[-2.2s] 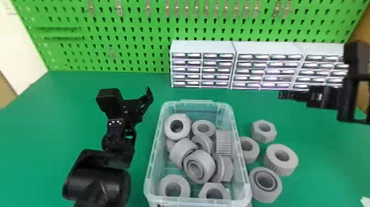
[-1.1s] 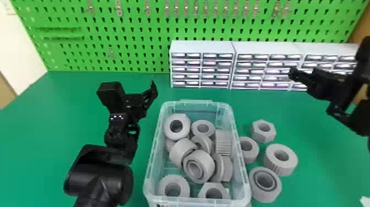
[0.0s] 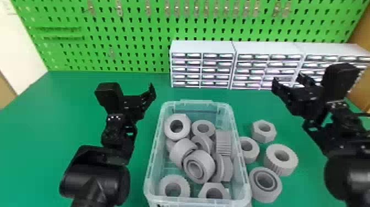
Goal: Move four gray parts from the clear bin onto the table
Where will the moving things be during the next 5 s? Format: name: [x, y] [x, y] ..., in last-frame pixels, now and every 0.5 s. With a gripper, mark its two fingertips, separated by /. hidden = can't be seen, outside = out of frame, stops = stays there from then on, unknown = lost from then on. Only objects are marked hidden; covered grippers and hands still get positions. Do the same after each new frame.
robot's left gripper: [122, 86]/[152, 84] [122, 84]/[152, 82] [122, 85]/[152, 83] [122, 83]/[152, 82] [120, 80]/[151, 79] [113, 76]/[144, 76] [108, 76]/[140, 75] stops

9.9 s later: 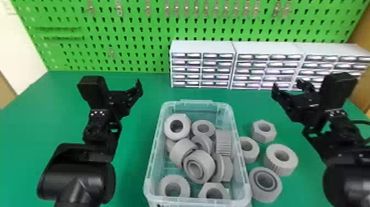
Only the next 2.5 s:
robot's right gripper: [276, 82]/[298, 79] [277, 83]/[299, 79] [277, 83]/[299, 80] [277, 84]/[299, 81] [276, 84]/[300, 81] [271, 90]/[307, 86]

